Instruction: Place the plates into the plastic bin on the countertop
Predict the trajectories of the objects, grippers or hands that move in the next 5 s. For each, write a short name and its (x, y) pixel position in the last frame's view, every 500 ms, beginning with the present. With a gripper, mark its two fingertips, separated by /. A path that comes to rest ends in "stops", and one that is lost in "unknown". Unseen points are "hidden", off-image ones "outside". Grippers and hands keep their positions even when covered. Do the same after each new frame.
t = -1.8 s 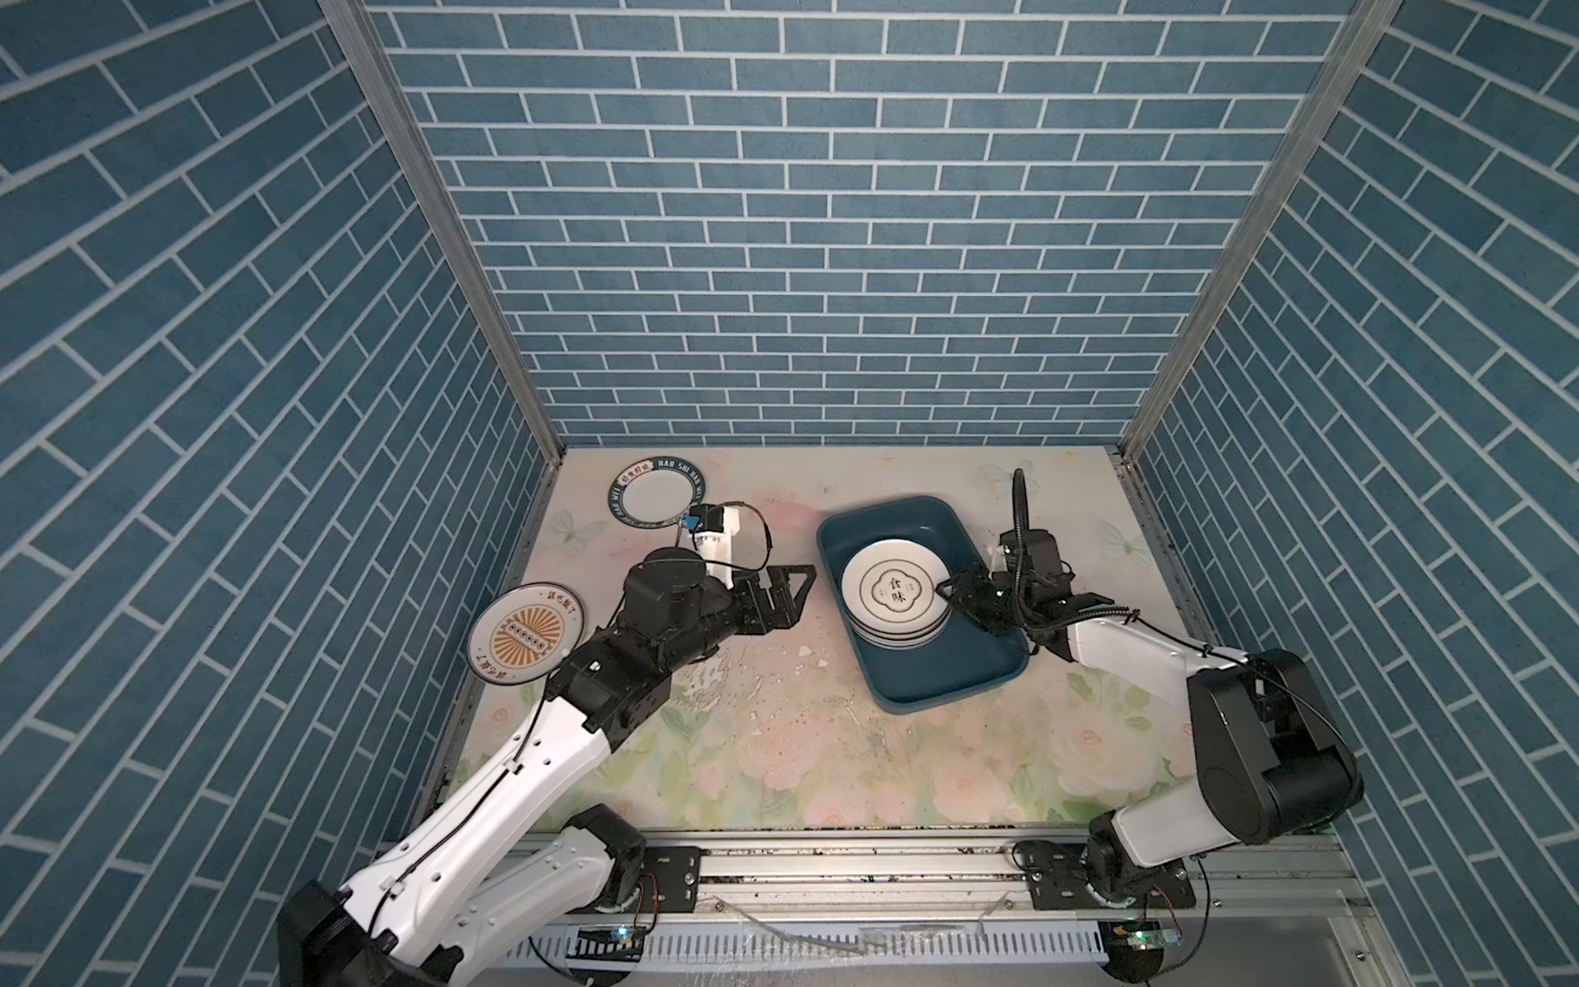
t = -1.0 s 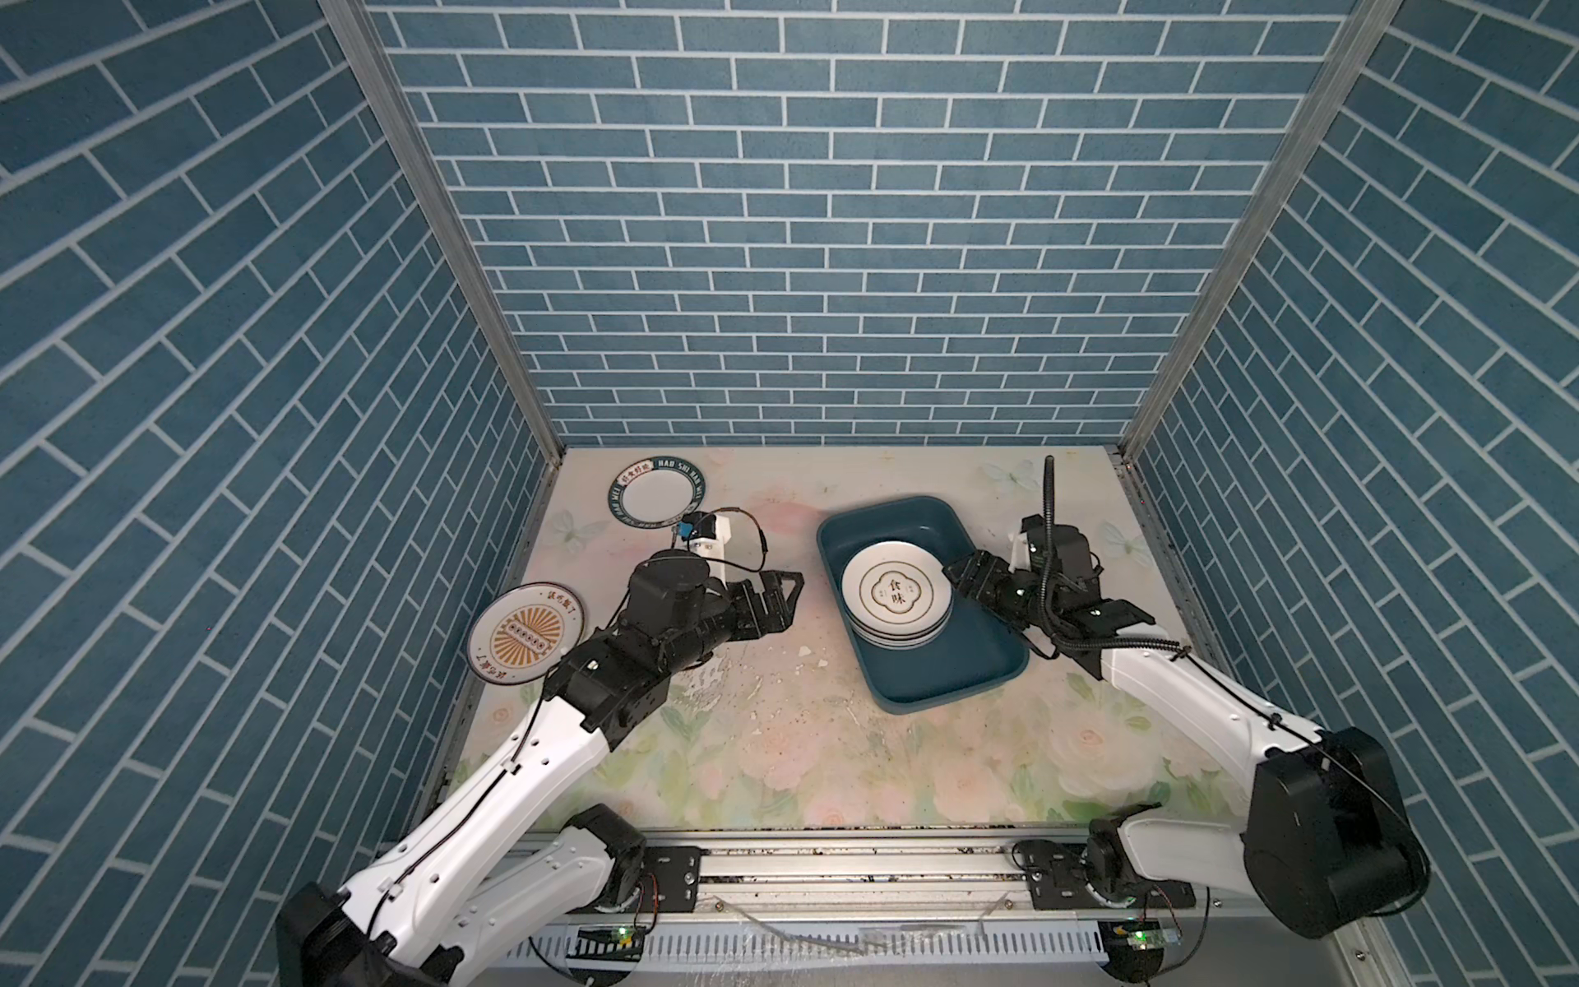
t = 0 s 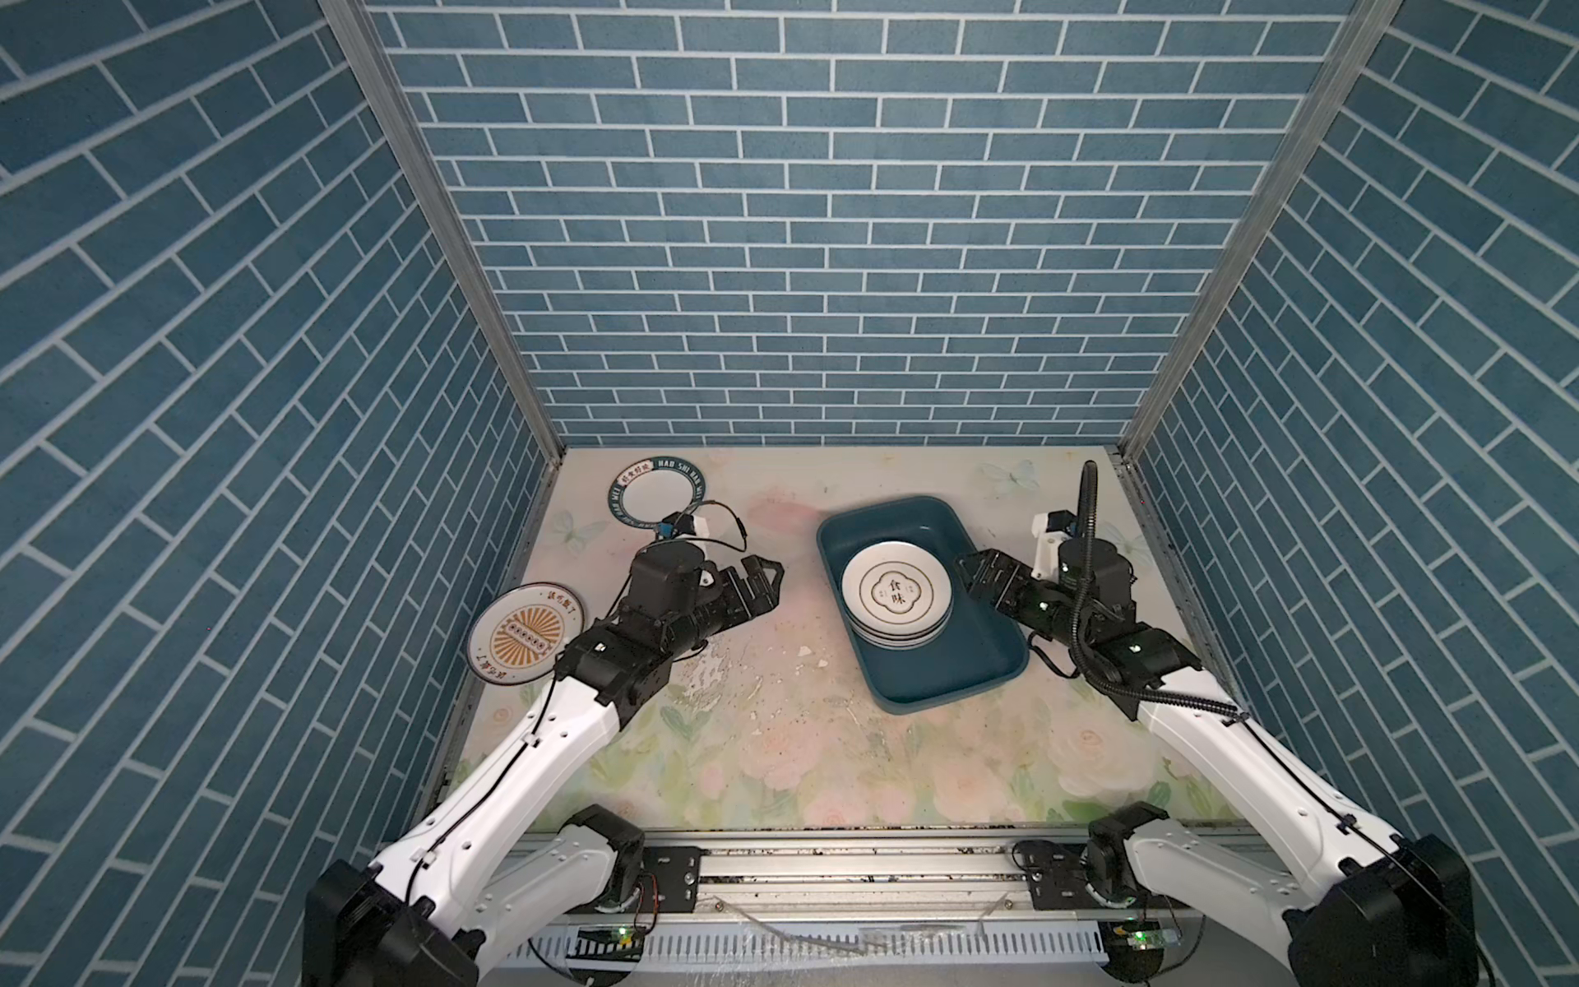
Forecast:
green-rimmed plate: (656, 491) (656, 491) (656, 491) (656, 491) (656, 491) (657, 491) (660, 491) (670, 505) (701, 532) (765, 534) (824, 559)
robot's left gripper: (729, 590)/(781, 568) (712, 622)/(755, 589) (664, 601)/(698, 559) (643, 579)/(672, 536) (627, 551)/(645, 511) (627, 526)/(637, 500) (631, 524)/(633, 520) (635, 527)/(636, 524) (660, 555)/(661, 552) (729, 553)/(731, 551) (771, 565)/(773, 563)
robot's right gripper: (956, 558)/(997, 582) (937, 558)/(975, 577) (918, 548)/(954, 564) (918, 541)/(954, 557) (922, 534)/(959, 551) (917, 525)/(954, 543) (918, 525)/(956, 544) (924, 524)/(961, 543) (934, 551)/(971, 569) (932, 577)/(968, 594) (927, 584)/(958, 599)

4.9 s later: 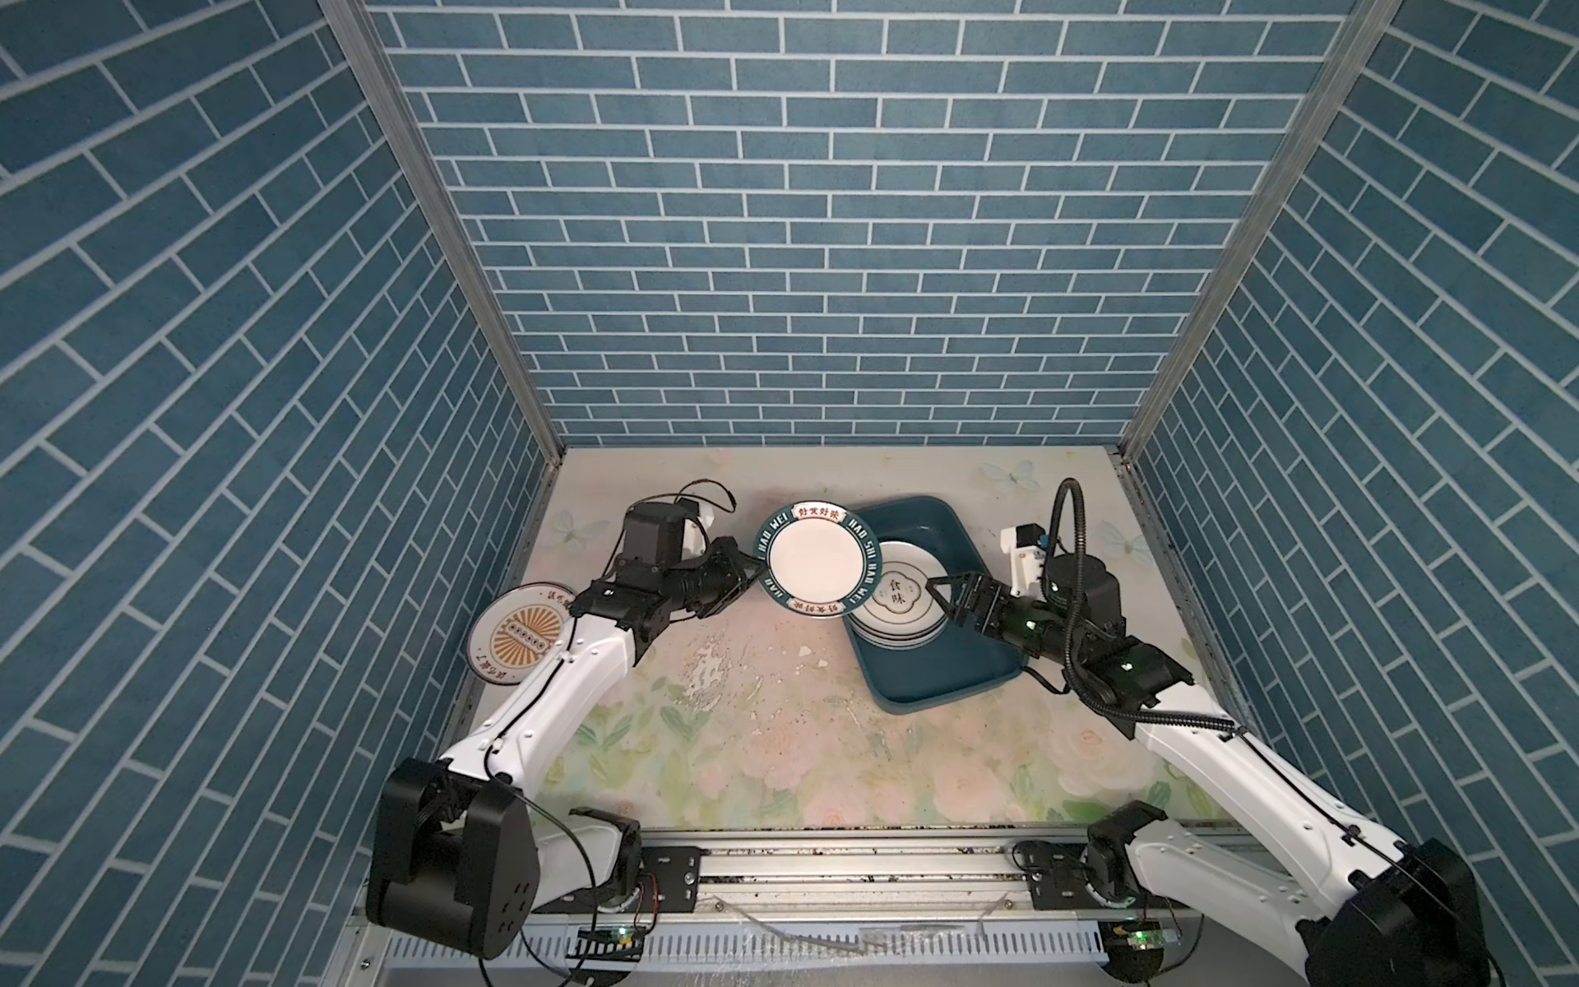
green-rimmed plate: (817, 558) (854, 565) (883, 570) (883, 570) (892, 576) (900, 578) (905, 573) (904, 571) (898, 576) stops
robot's left gripper: (765, 567)/(767, 565) (812, 561)/(815, 559) (830, 565)/(832, 564) (820, 568)/(843, 556) (780, 559)/(822, 545) (738, 583)/(791, 572) (740, 595)/(793, 584) stops
robot's right gripper: (928, 583)/(960, 598) (921, 585)/(945, 598) (927, 584)/(938, 591) (932, 580)/(933, 581) (939, 584)/(939, 584) (949, 595)/(950, 595) (954, 594)/(955, 595) (943, 579)/(944, 580) (936, 584)/(937, 585) (934, 584)/(940, 590) (930, 585)/(947, 600)

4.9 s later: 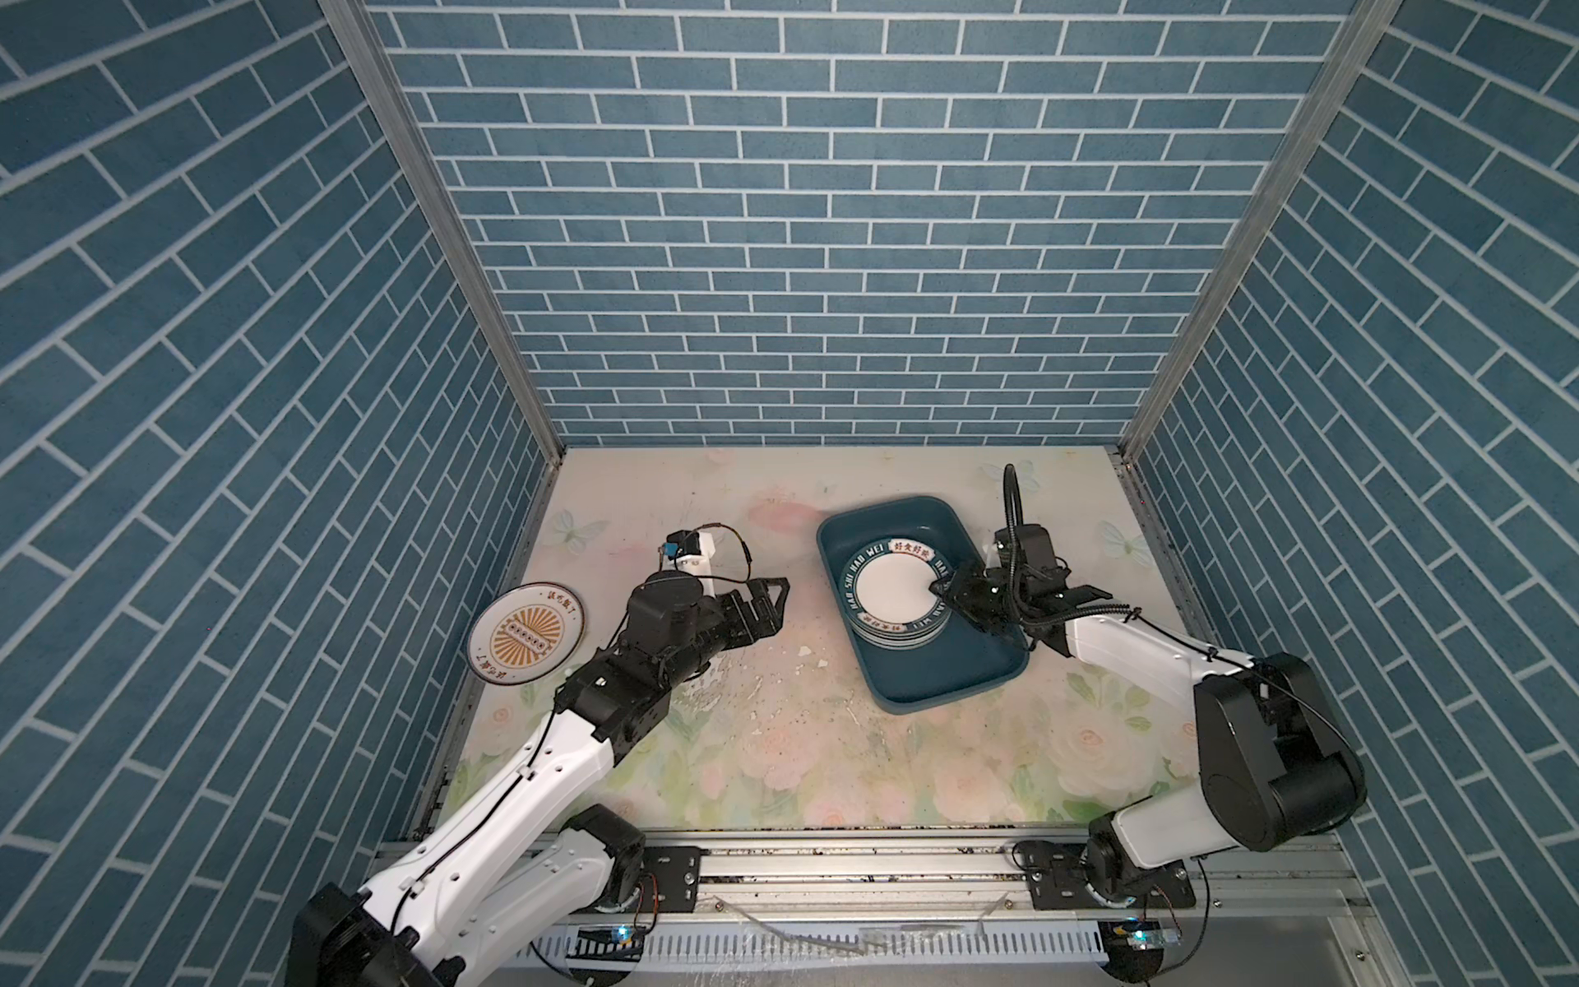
orange sunburst plate: (525, 632) (525, 632) (525, 632) (525, 632) (525, 632) (525, 632) (525, 632) (525, 632) (529, 629) (539, 624) (572, 601)
robot's left gripper: (735, 598)/(787, 584) (729, 604)/(782, 590) (709, 609)/(765, 592) (659, 624)/(716, 594) (576, 674)/(608, 618) (530, 715)/(540, 651) (524, 708)/(526, 653) (521, 683)/(519, 646) (526, 677)/(526, 668) (530, 673)/(530, 670) (553, 649)/(553, 646)
robot's right gripper: (931, 584)/(946, 598) (927, 584)/(950, 604) (930, 562)/(963, 588) (924, 558)/(959, 580) (918, 557)/(953, 577) (905, 551)/(937, 568) (897, 545)/(930, 561) (897, 541)/(930, 557) (900, 541)/(935, 558) (910, 547)/(945, 564) (910, 554)/(946, 571)

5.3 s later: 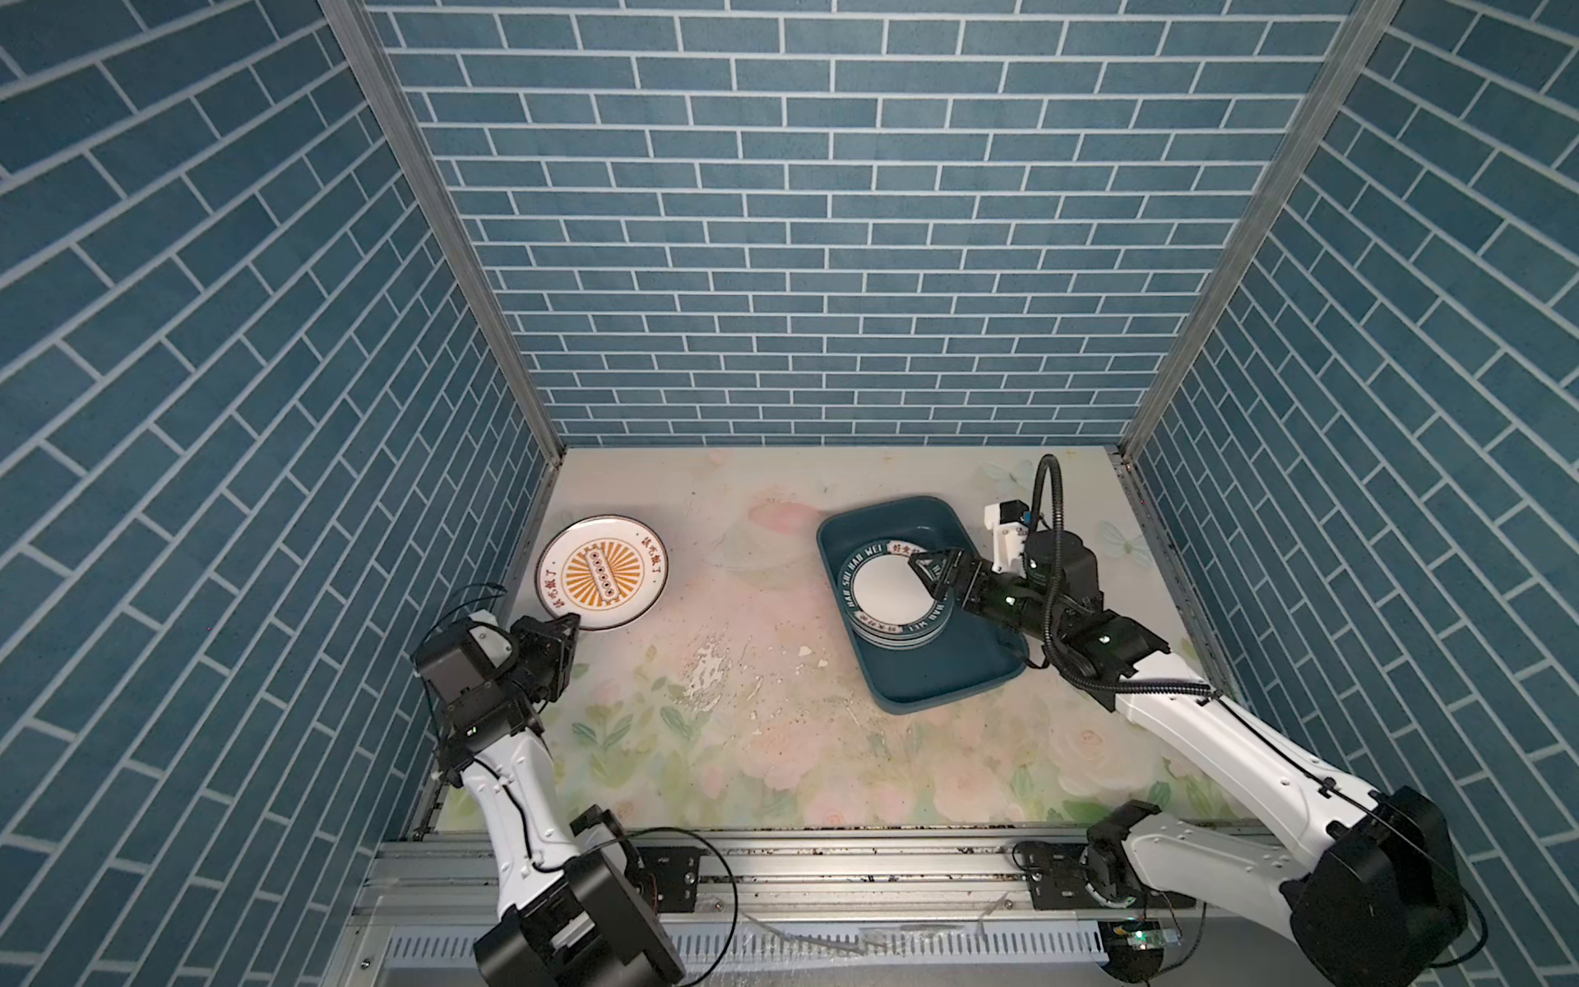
orange sunburst plate: (602, 572) (675, 557) (748, 550) (822, 571) (873, 574) (875, 566) (876, 578) (894, 581) (907, 577) stops
robot's left gripper: (577, 618)/(577, 615) (643, 592)/(644, 589) (704, 579)/(705, 577) (778, 590)/(780, 588) (819, 583)/(821, 582) (822, 573)/(824, 572) (800, 569)/(829, 554) (782, 569)/(830, 561) (800, 572)/(852, 576) (789, 566)/(843, 573) (788, 567)/(843, 576)
robot's right gripper: (911, 558)/(947, 575) (913, 559)/(948, 574) (913, 560)/(947, 575) (906, 567)/(937, 581) (908, 569)/(929, 579) (924, 571)/(926, 572) (924, 580)/(925, 580) (943, 585)/(944, 585) (958, 579)/(959, 580) stops

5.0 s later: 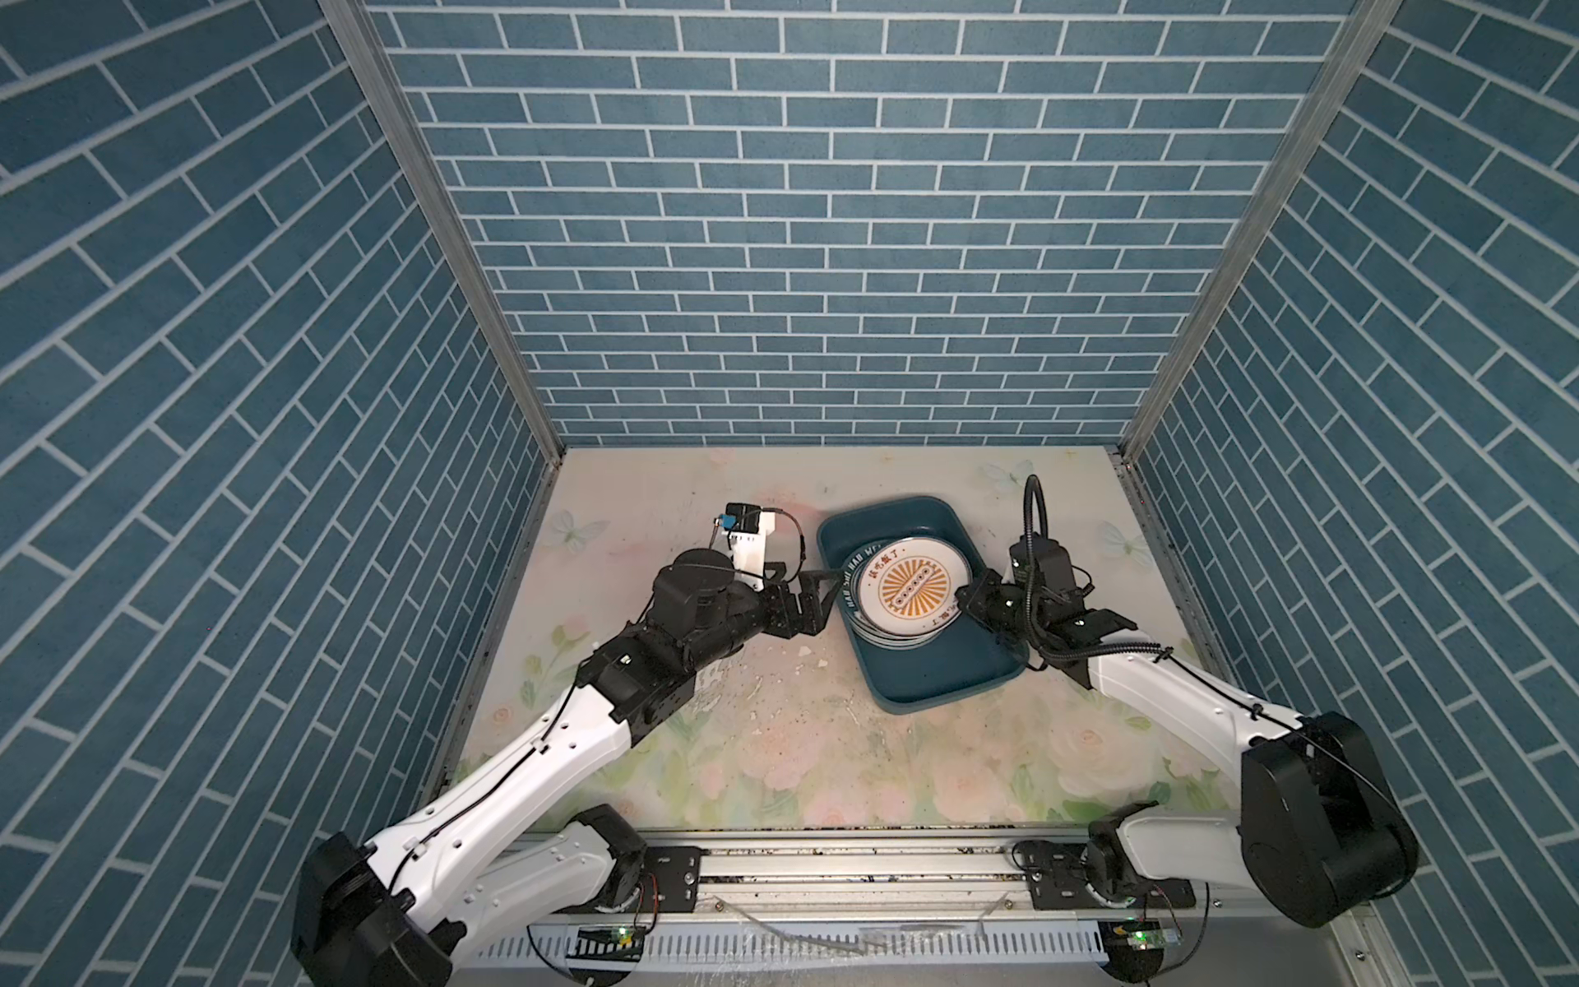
robot's left gripper: (788, 567)/(843, 576) (795, 565)/(850, 574) (795, 565)/(850, 574) (795, 565)/(850, 574) (795, 565)/(850, 574) (795, 565)/(849, 573) (794, 564)/(848, 573) (790, 565)/(845, 573) (701, 554)/(768, 552) (596, 590)/(665, 573) (584, 620)/(650, 608)
robot's right gripper: (958, 590)/(959, 591) (950, 587)/(951, 588) (940, 581)/(940, 582) (935, 576)/(936, 577) (935, 576)/(937, 578) (930, 581)/(946, 595) (929, 579)/(948, 596) (944, 562)/(980, 588) (1033, 559)/(1094, 584) (1093, 603)/(1160, 631) (1074, 600)/(1137, 621)

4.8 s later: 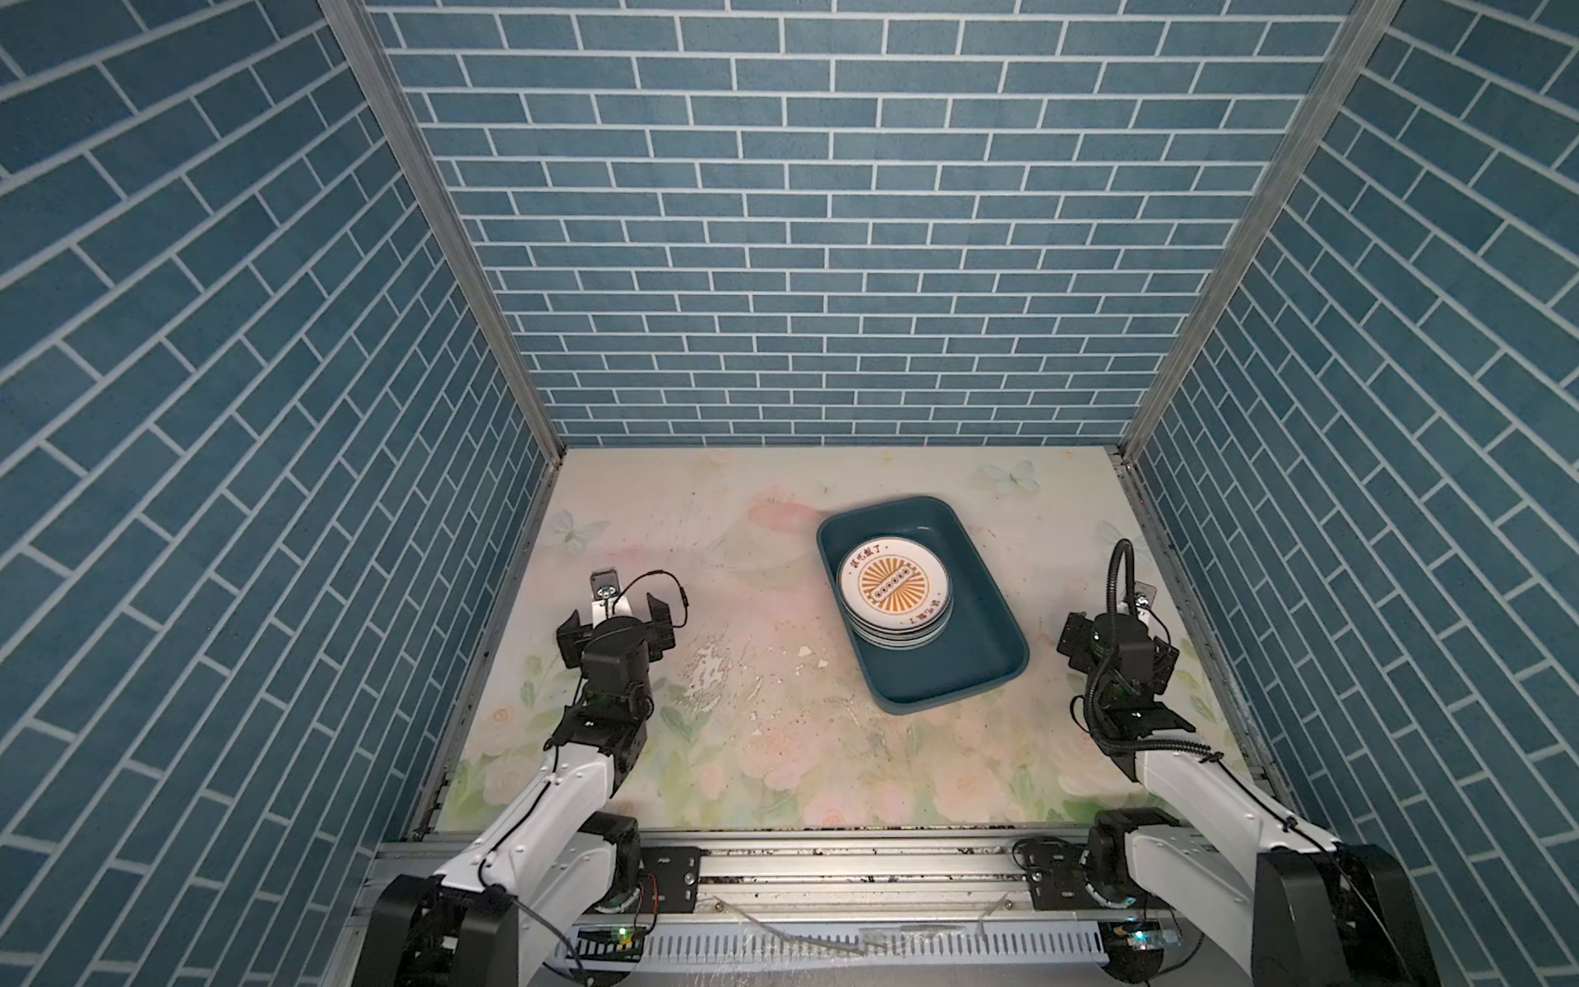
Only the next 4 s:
robot's left gripper: (580, 612)/(648, 598) (597, 606)/(661, 599) (617, 592)/(679, 591) (614, 576)/(675, 575) stops
robot's right gripper: (1085, 613)/(1149, 637) (1058, 588)/(1120, 603) (1039, 574)/(1098, 581) stops

